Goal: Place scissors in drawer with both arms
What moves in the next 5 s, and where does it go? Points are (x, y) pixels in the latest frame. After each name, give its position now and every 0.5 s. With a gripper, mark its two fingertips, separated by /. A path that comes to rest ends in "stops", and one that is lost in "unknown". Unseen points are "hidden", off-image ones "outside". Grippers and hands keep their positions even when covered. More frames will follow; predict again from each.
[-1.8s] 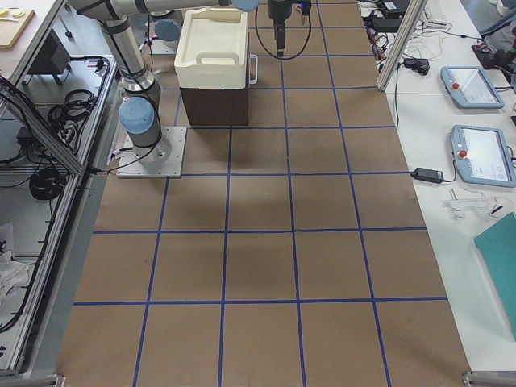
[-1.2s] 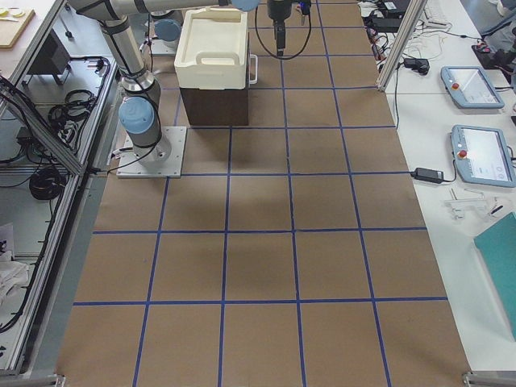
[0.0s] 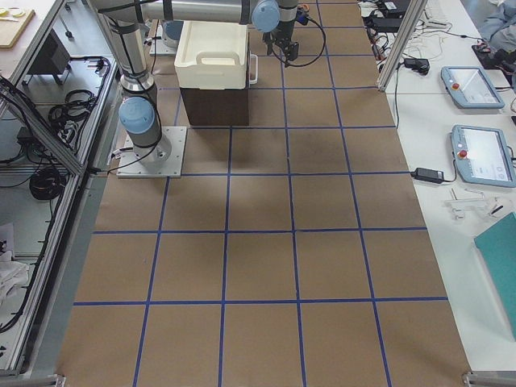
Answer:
robot's left gripper: outside outside outside (301, 1)/(287, 5) (304, 6)/(290, 9) (306, 10)/(292, 12) (306, 12)/(293, 14) (307, 14)/(294, 16) (307, 16)/(295, 17) (305, 17)/(298, 18) (305, 15)/(299, 16)
robot's right gripper: (270, 55)/(286, 66) (269, 64)/(288, 72) (263, 59)/(282, 67) (261, 63)/(281, 67) (261, 64)/(280, 68) (256, 65)/(275, 71) (253, 66)/(272, 73) stops

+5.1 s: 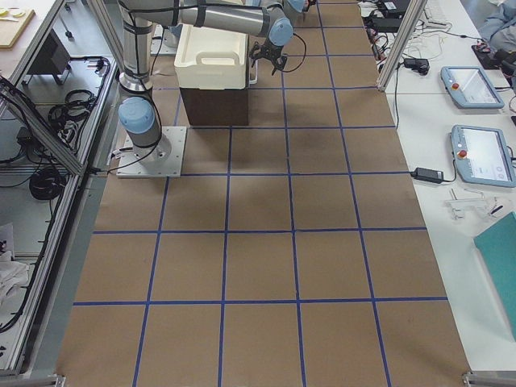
wooden drawer with white handle: (231, 72) (231, 72) (231, 72) (231, 72) (231, 72) (232, 72) (234, 72) (237, 72) (242, 72) (248, 72) (253, 72)
robot's left gripper: (306, 14)/(300, 14) (304, 5)/(297, 5) outside outside outside stops
robot's right gripper: (253, 67)/(271, 74) (254, 67)/(273, 75) (253, 68)/(271, 76) (252, 70)/(270, 78) (253, 71)/(271, 79) (253, 72)/(271, 80) (256, 71)/(274, 79) (260, 71)/(278, 78) (266, 71)/(286, 75) (272, 73)/(292, 76) (277, 71)/(296, 74)

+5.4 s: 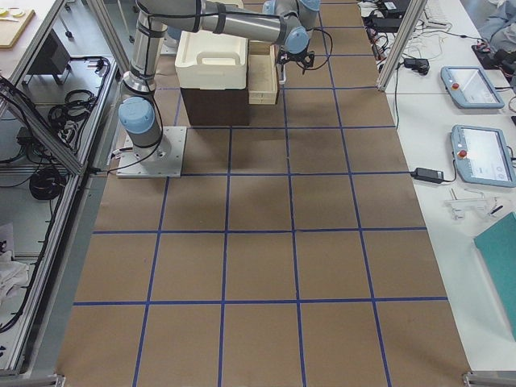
wooden drawer with white handle: (258, 73) (262, 73) (265, 73) (267, 73) stops
scissors with orange and grey handles: hidden hidden hidden hidden hidden hidden hidden hidden (297, 10) (288, 23) (279, 36)
robot's left gripper: outside outside outside outside outside outside outside (301, 5)/(294, 4) (300, 22)/(293, 20) (292, 33)/(284, 32) (280, 45)/(273, 43)
robot's right gripper: (282, 72)/(302, 74) (287, 73)/(307, 76) (292, 74)/(312, 77) (294, 75)/(314, 78) (294, 72)/(313, 75) (291, 63)/(310, 68) (291, 50)/(309, 60) (276, 34)/(286, 49) (273, 29)/(276, 45) (270, 30)/(272, 46) (270, 33)/(272, 49)

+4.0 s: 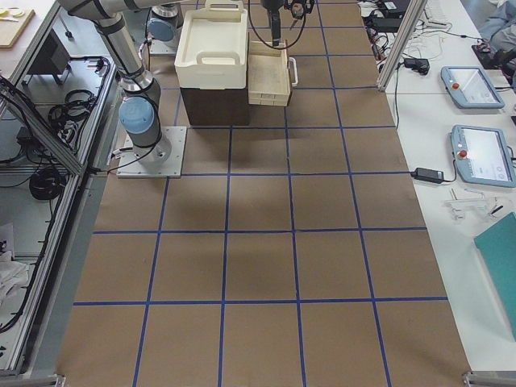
scissors with orange and grey handles: (297, 10) (288, 23) (279, 36) (270, 49) (268, 55) (266, 61) (266, 65) stops
robot's left gripper: (300, 22)/(292, 21) (292, 34)/(284, 32) (280, 45)/(273, 44) (275, 53)/(267, 51) (272, 57)/(264, 54) (270, 58)/(263, 56) (273, 57)/(259, 53) (277, 50)/(262, 49) (287, 23)/(275, 29) outside/(287, 5) outside
robot's right gripper: (272, 29)/(275, 45) (270, 30)/(272, 46) (270, 33)/(272, 49) (270, 33)/(272, 50) (269, 35)/(271, 51) (269, 35)/(270, 52) (269, 37)/(271, 53) (270, 43)/(273, 57) stops

